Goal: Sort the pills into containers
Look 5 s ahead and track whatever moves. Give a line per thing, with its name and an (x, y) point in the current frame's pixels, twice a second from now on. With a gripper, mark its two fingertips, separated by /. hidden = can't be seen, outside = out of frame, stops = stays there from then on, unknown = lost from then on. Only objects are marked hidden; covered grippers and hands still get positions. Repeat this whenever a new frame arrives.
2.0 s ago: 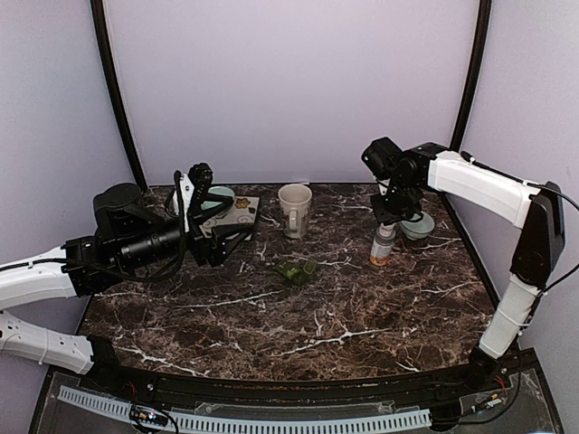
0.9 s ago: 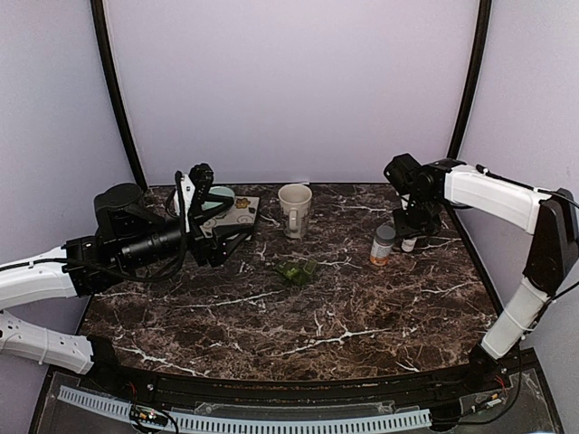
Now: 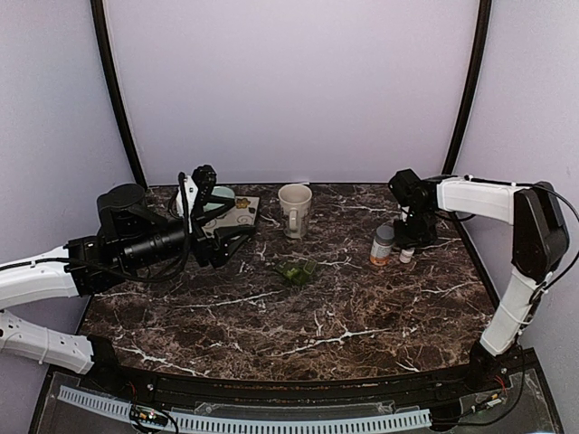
robot's left gripper: (234, 202)/(255, 229) (235, 203)/(255, 230) (235, 203)/(255, 230) (241, 209)/(261, 236) (262, 238)/(279, 255) (262, 247)/(278, 254) (271, 263)/(282, 266) (275, 263)/(286, 266) stops
robot's right gripper: (407, 246)/(415, 245) (406, 248)/(414, 247) (403, 248)/(417, 246) (410, 224)/(425, 224) (366, 206)/(381, 205) (336, 245)/(349, 244) (319, 258)/(332, 257) (317, 255)/(329, 255) (320, 253)/(332, 253) (317, 257)/(329, 257) (319, 258)/(331, 258)

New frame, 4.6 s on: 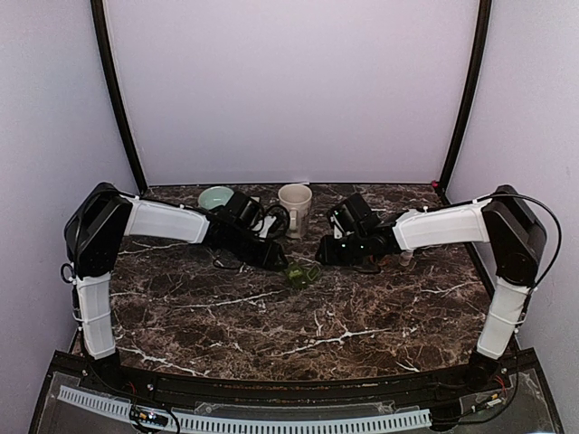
robot's left gripper: (275, 263)/(287, 266) (276, 263)/(289, 265) (278, 266)/(291, 268) (282, 263)/(296, 266) (283, 268)/(297, 271) stops
robot's right gripper: (317, 257)/(329, 257) (320, 259)/(332, 260) (322, 262)/(334, 263) (321, 265)/(333, 266) (321, 267)/(333, 267) (323, 272)/(335, 272) (318, 273)/(330, 274) (315, 274)/(327, 274) (308, 270)/(320, 270) (302, 275)/(314, 275) (301, 280)/(313, 280)

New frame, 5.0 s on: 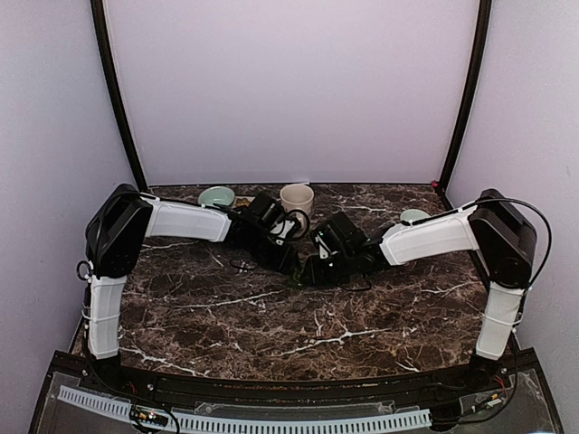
robot's left gripper: (286, 268)/(299, 271) (284, 266)/(298, 270) (281, 266)/(296, 270) (273, 267)/(292, 272) (269, 256)/(291, 260) (257, 260)/(279, 263) (257, 268)/(276, 270) (261, 272)/(278, 273) stops
robot's right gripper: (301, 280)/(313, 280) (297, 275)/(309, 275) (298, 272)/(310, 273) (296, 274)/(308, 274) (295, 275)/(308, 275) (291, 272)/(303, 273) (287, 275)/(299, 275) (288, 278)/(300, 278) (289, 278)/(301, 279) (287, 279)/(299, 280) (285, 281)/(298, 283)

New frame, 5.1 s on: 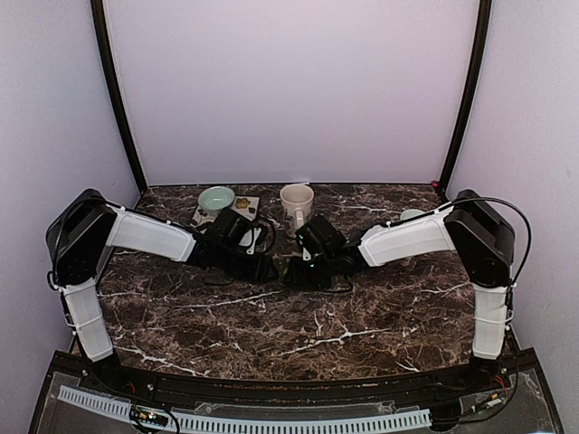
robot's left gripper: (261, 274)/(278, 276) (259, 276)/(276, 278) (265, 274)/(281, 275) (262, 270)/(279, 271) (261, 268)/(278, 268) (266, 263)/(282, 264) (270, 263)/(283, 263) (279, 271)/(286, 272) (282, 275)/(287, 275) stops
robot's right gripper: (285, 281)/(298, 283) (286, 280)/(298, 282) (287, 279)/(299, 281) (286, 276)/(299, 280) (287, 274)/(300, 279) (287, 273)/(300, 278) (289, 274)/(302, 279) stops

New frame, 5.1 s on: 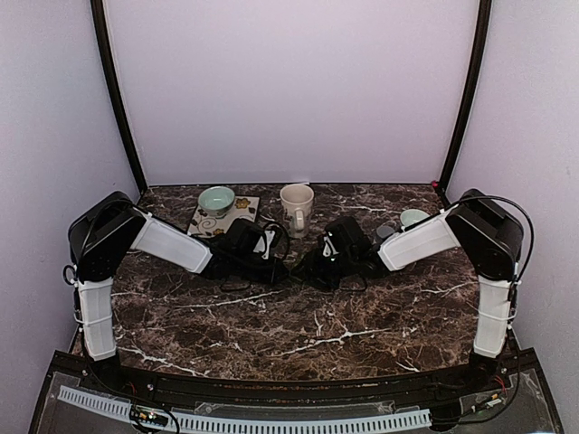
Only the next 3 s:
robot's left gripper: (284, 278)/(288, 278) (284, 278)/(288, 278) (284, 277)/(288, 278) (283, 282)/(288, 283) (269, 287)/(280, 289) (228, 264)/(250, 268) (185, 212)/(215, 213)
robot's right gripper: (292, 273)/(303, 281) (293, 274)/(303, 281) (292, 275)/(303, 281) (296, 276)/(309, 282) (321, 282)/(337, 283) (335, 256)/(352, 254) (361, 209)/(394, 209)

